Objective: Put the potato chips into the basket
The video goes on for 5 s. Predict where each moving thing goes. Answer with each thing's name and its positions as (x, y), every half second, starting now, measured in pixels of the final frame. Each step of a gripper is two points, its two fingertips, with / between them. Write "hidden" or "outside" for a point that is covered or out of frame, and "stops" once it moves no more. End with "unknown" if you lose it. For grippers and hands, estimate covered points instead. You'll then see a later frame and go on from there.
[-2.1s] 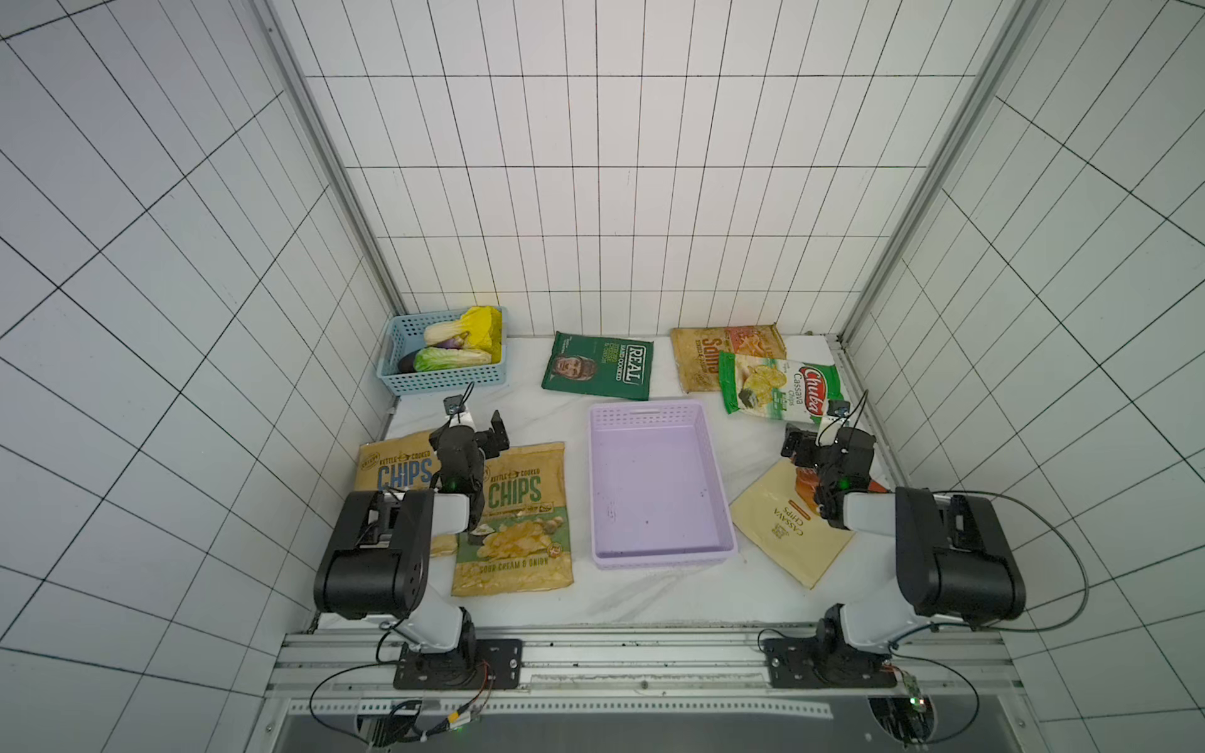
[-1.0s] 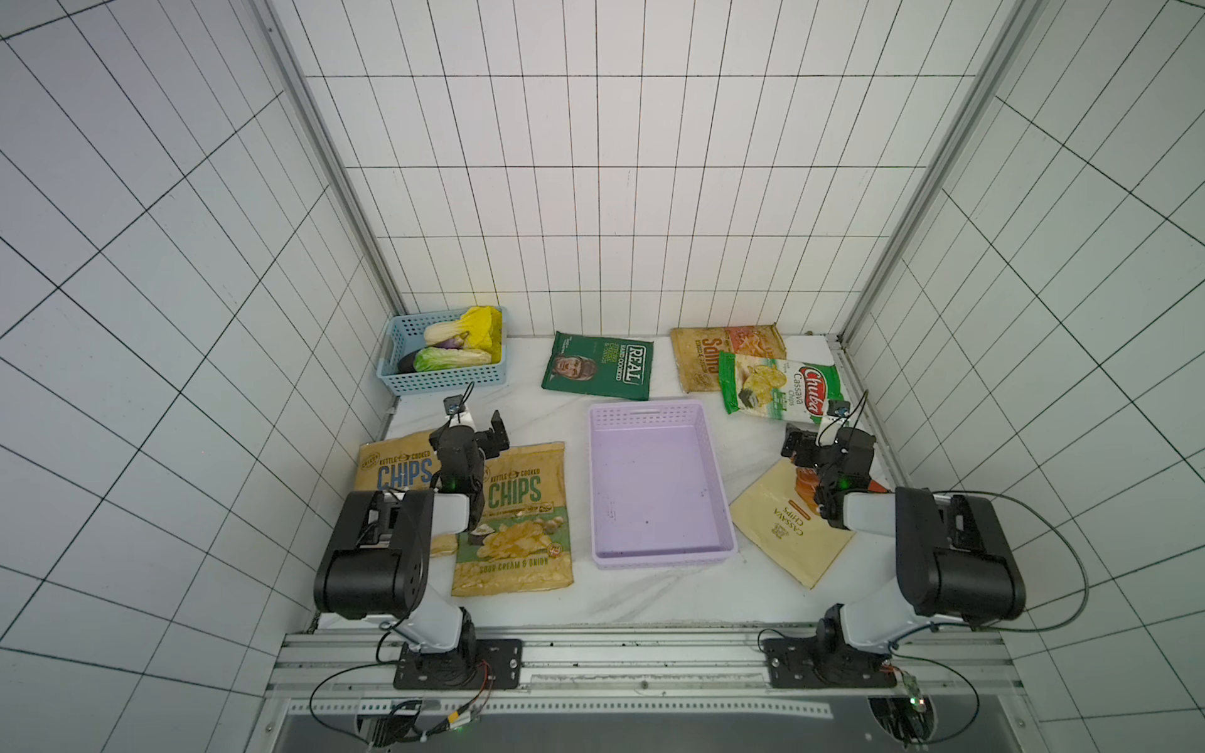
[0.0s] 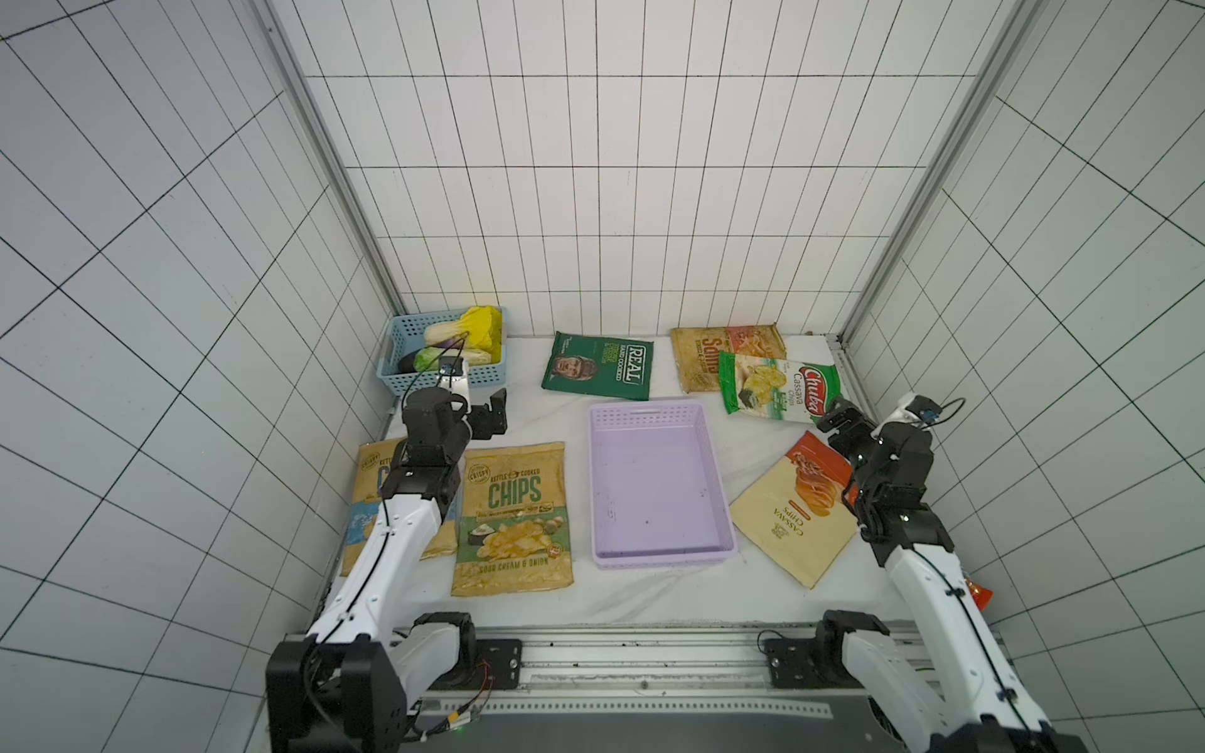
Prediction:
cream and orange cassava chips bag: (804, 506) (804, 506) (804, 506) (803, 503) (801, 496) (812, 496) (830, 497) (844, 486) (798, 456) (722, 444) (670, 471)
robot's left gripper: (451, 394)/(501, 394) (476, 454)/(524, 467) (479, 463)/(526, 473) stops
robot's right gripper: (834, 400)/(873, 431) (809, 473)/(842, 507) (824, 508)/(852, 547) (835, 514)/(853, 549) (836, 504)/(846, 524) (847, 517)/(848, 518) (871, 482)/(871, 483) (874, 458)/(874, 459) (870, 408)/(871, 409) (741, 389)/(741, 390) (663, 415)/(664, 416)

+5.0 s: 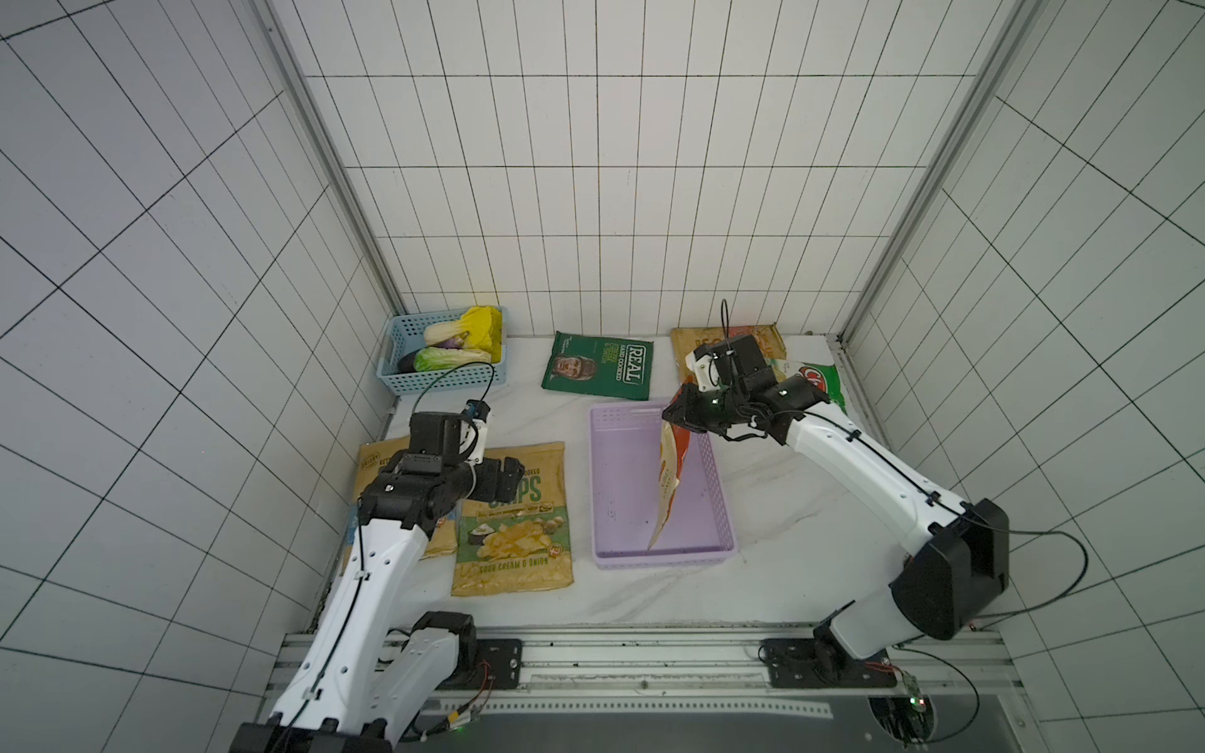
cream and orange cassava chips bag: (670, 471) (638, 474) (644, 480) (662, 488) stops
green and white Chuba chips bag: (781, 390) (781, 390) (781, 390) (781, 390) (781, 390) (781, 390) (781, 390) (781, 390) (781, 390) (783, 389) (806, 354)
robot's right gripper: (663, 415)/(664, 415) (631, 420)/(632, 420) (637, 442)/(638, 442) (686, 455)/(692, 455) (702, 436)/(736, 437) (679, 434)/(713, 437) (788, 400)/(802, 431) (790, 407)/(790, 432) (796, 400)/(794, 417) (798, 411)/(798, 412) (834, 327)/(835, 328)

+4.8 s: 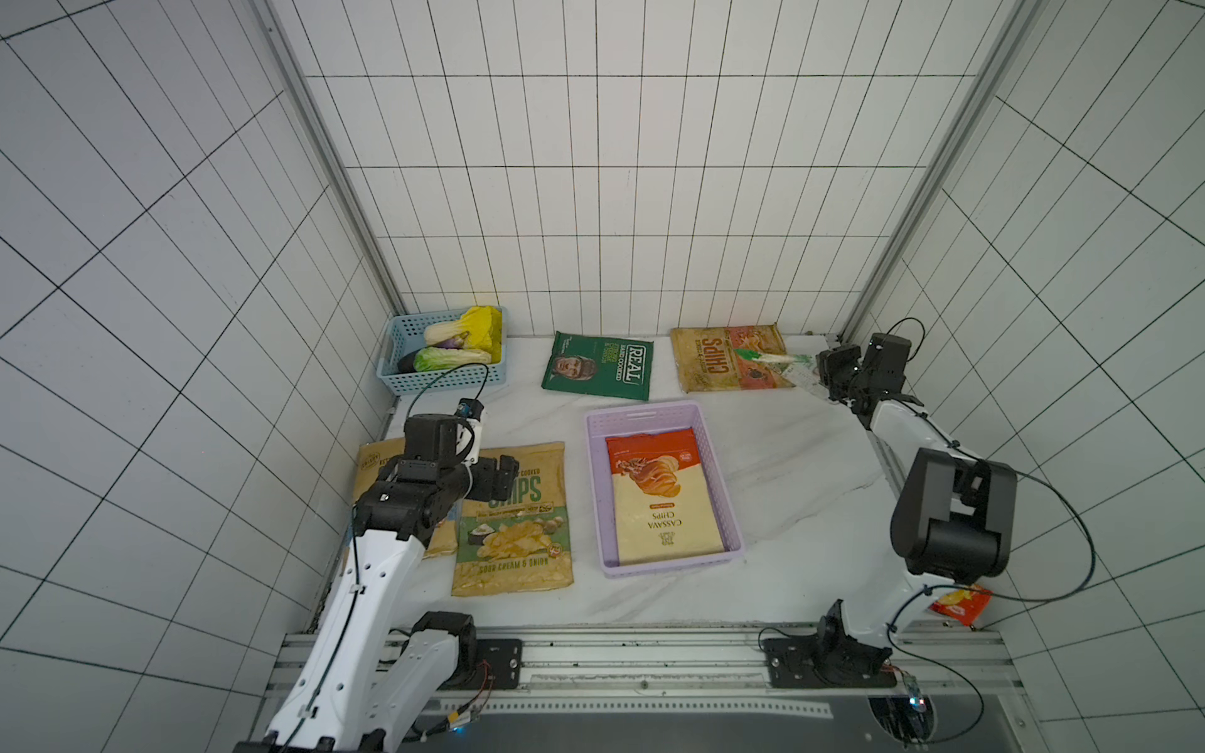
green and white Chuba chips bag: (796, 369) (798, 356) (761, 381) (727, 419) (693, 459) (659, 499) stops
robot's right gripper: (820, 356)/(820, 357) (836, 319)/(837, 320) (788, 343)/(788, 344) (721, 398)/(722, 399) (660, 426)/(661, 426) (643, 453)/(644, 452) (628, 464)/(629, 463) (659, 466)/(668, 460) (670, 444)/(690, 436) (617, 464)/(643, 461) (645, 471)/(673, 471)

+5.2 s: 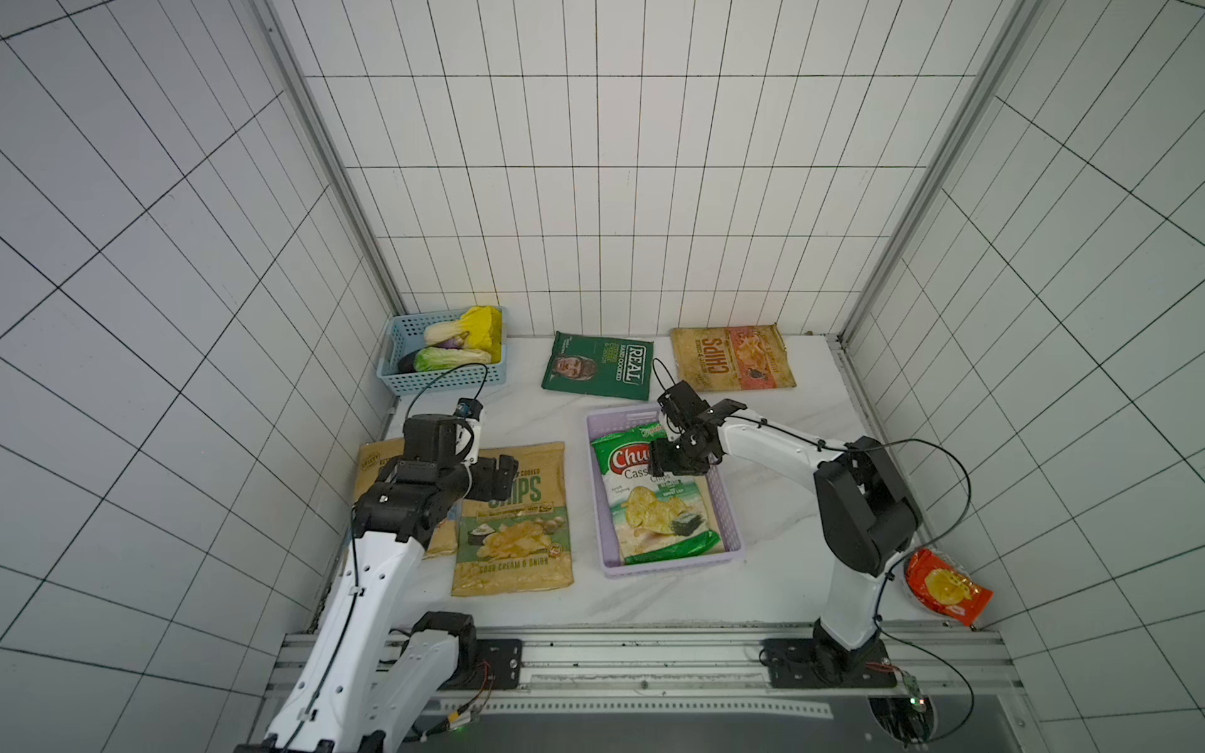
robot's left gripper: (462, 459)/(513, 466) (461, 459)/(512, 466) (459, 458)/(510, 464) (447, 462)/(496, 467) (460, 473)/(493, 476) (465, 476)/(496, 478) (459, 473)/(493, 475) (472, 475)/(496, 476) (486, 475)/(488, 475) (487, 457)/(489, 457) (498, 439)/(499, 439)
robot's right gripper: (648, 471)/(676, 470) (637, 454)/(659, 454) (641, 445)/(663, 443) (657, 457)/(680, 455) (662, 466)/(684, 463) (663, 468)/(686, 464) (663, 467)/(686, 463) (665, 465)/(688, 461) (666, 465)/(689, 462) (678, 463)/(702, 459) (689, 464)/(714, 460)

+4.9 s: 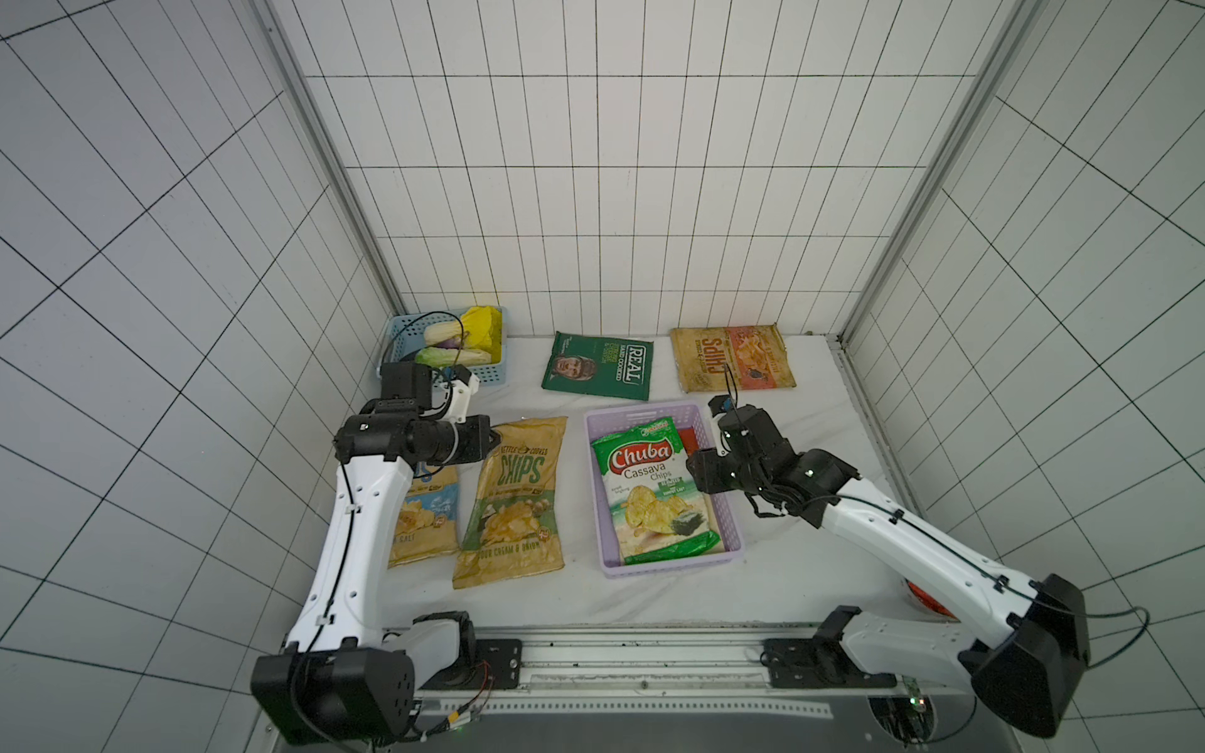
tan and green kettle chips bag: (512, 501) (554, 484) (596, 468) (636, 456) (630, 476) (627, 480) (627, 480) (628, 479) (629, 478) (635, 482) (655, 487)
robot's left gripper: (496, 441)/(497, 441) (520, 407)/(521, 406) (589, 395)/(590, 394) (635, 390)/(636, 389) (609, 413)/(611, 411) (590, 408)/(615, 390) (514, 385)/(559, 384) (503, 458)/(549, 465) stops
robot's right gripper: (687, 464)/(712, 460) (712, 456)/(739, 454) (745, 462)/(774, 462) (752, 468)/(780, 469) (717, 475)/(747, 476) (673, 499)/(699, 499) (662, 486)/(682, 486) (658, 482)/(673, 482) (661, 480)/(664, 481) (676, 476)/(677, 476) (704, 477)/(705, 477)

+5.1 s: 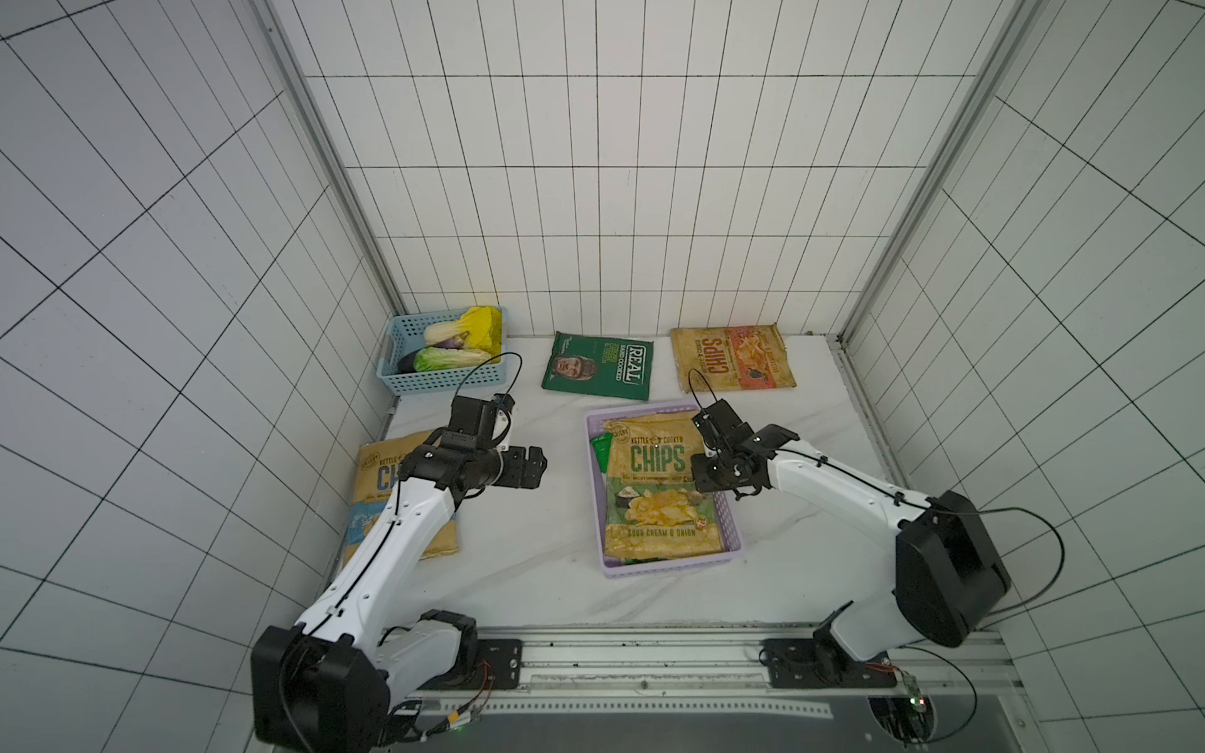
robot's left gripper: (495, 461)/(542, 465) (494, 461)/(541, 465) (492, 460)/(539, 464) (491, 460)/(538, 464) (489, 459)/(537, 463) (487, 459)/(535, 462) (449, 448)/(501, 450) (402, 453)/(444, 452) (416, 476)/(455, 483) (425, 486)/(454, 491) (438, 495)/(440, 496)
robot's right gripper: (703, 477)/(709, 477) (675, 433)/(695, 431) (650, 429)/(668, 427) (638, 440)/(657, 436) (623, 424)/(638, 421) (611, 454)/(619, 453) (613, 440)/(625, 436) (648, 448)/(662, 444) (662, 454)/(677, 450) stops

